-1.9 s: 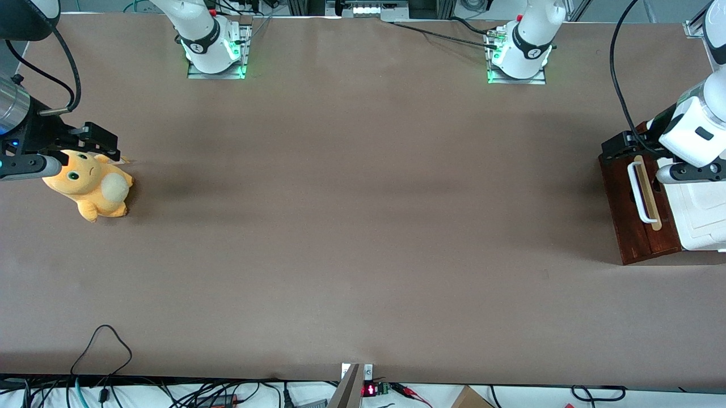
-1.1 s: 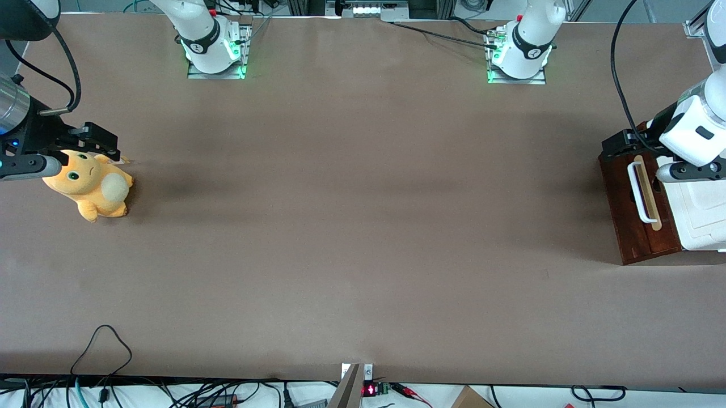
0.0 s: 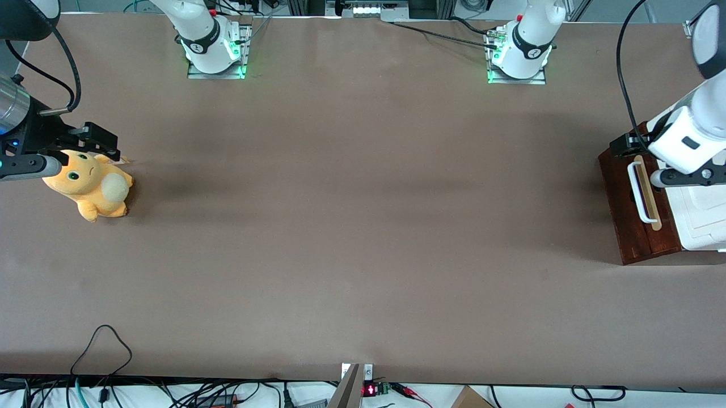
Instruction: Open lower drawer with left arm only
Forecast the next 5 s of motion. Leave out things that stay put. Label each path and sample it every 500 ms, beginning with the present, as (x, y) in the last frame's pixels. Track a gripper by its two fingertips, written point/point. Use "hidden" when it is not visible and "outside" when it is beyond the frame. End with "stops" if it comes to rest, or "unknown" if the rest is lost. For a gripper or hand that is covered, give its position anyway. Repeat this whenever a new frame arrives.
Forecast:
gripper: (617, 156)/(664, 153) (623, 159)/(674, 149) (604, 166)/(641, 152) (608, 178)/(634, 168) (621, 188)/(644, 180) (625, 192)/(645, 186) (635, 191)/(652, 186) (638, 190)/(651, 186) (640, 189)/(649, 187) stops

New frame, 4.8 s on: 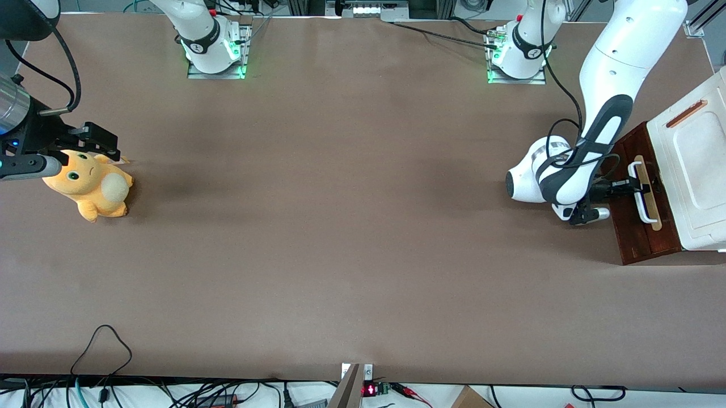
wooden drawer with white handle: (681, 190) (659, 192) (641, 193) stops
gripper: (645, 191)/(650, 189) (637, 192)/(642, 191) (601, 196)/(605, 194) (583, 207)/(592, 204) (561, 207)/(586, 199) (549, 203)/(586, 193) (573, 186)/(617, 180) (603, 168)/(649, 168) stops

